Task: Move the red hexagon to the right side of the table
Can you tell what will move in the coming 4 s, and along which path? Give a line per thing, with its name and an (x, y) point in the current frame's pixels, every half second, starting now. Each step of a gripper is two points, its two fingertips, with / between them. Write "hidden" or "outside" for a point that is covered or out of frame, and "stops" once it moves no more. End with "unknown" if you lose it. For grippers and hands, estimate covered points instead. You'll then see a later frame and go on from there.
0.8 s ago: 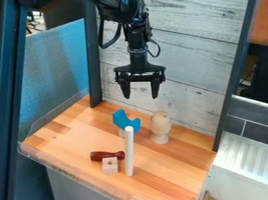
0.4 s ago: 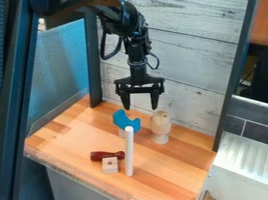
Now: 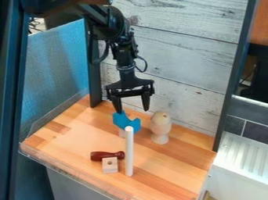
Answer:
blue arch block: (126, 122) (126, 122) (127, 122) (130, 123) (134, 116) (145, 118) (165, 132) (180, 153) (183, 159)
black robot gripper: (120, 113)/(146, 111) (117, 122)/(142, 115) (118, 127)/(141, 119) (122, 132)/(141, 124) (126, 125)/(144, 119) (136, 126)/(156, 123) (153, 138)/(175, 140) (168, 157)/(189, 161) (172, 162)/(191, 166)

